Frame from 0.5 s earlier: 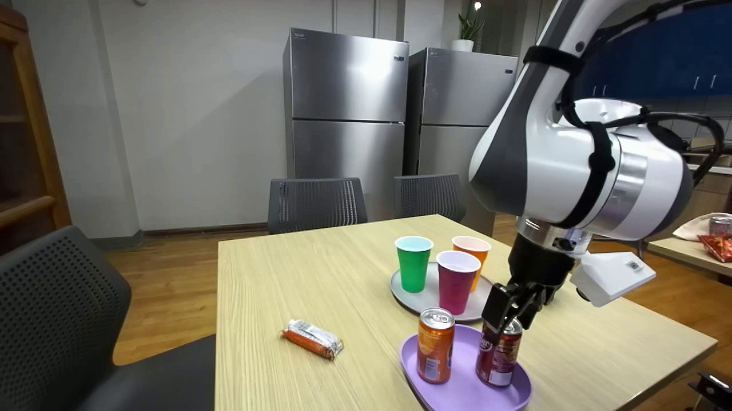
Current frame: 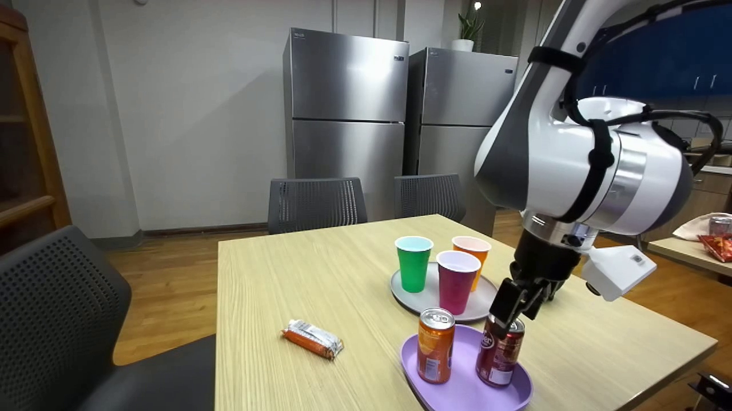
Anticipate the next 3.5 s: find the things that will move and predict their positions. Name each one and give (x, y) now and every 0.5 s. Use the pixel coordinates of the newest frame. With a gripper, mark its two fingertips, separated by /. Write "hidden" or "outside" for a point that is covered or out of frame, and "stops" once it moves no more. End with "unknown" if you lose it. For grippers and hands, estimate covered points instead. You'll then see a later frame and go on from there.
gripper: (526, 315)/(501, 335) (521, 298)/(499, 314) (501, 268)/(483, 281) (500, 239)/(486, 254) (506, 225)/(493, 240) stops

